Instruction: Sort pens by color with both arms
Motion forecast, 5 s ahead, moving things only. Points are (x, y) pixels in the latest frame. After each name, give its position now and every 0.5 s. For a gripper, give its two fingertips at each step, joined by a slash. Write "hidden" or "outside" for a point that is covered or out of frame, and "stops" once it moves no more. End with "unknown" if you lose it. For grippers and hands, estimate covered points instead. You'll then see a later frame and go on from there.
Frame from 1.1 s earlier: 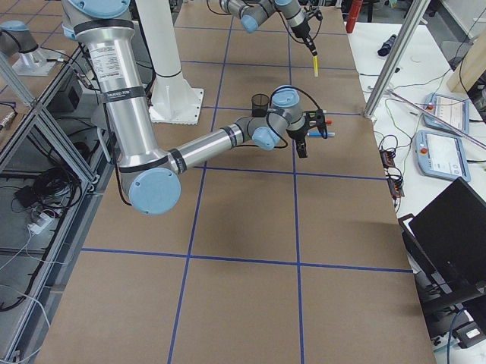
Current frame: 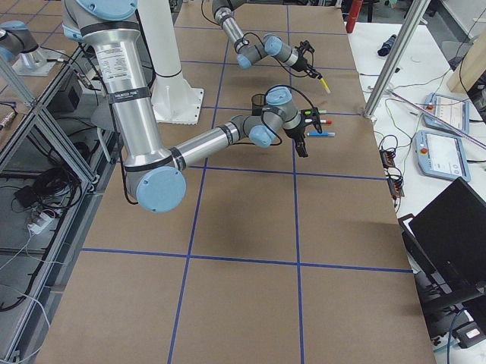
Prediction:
yellow highlighter pen: (324, 84) (326, 88) (319, 97) (318, 104) (318, 109) stops
robot's left gripper: (320, 76)/(321, 77) (321, 80)/(322, 81) (319, 82)/(320, 85) (310, 71)/(312, 81) (301, 46)/(300, 57) (297, 23)/(293, 32) (289, 10)/(285, 17) (285, 3)/(283, 8) outside/(278, 1) stops
robot's right gripper: (303, 139)/(306, 156) (303, 138)/(305, 155) (303, 139)/(305, 156) (302, 139)/(303, 156) (302, 142)/(302, 160) (303, 160)/(303, 180) (298, 191)/(300, 215) (289, 207)/(292, 232) (284, 210)/(286, 236) (282, 204)/(285, 231) (284, 199)/(287, 225)

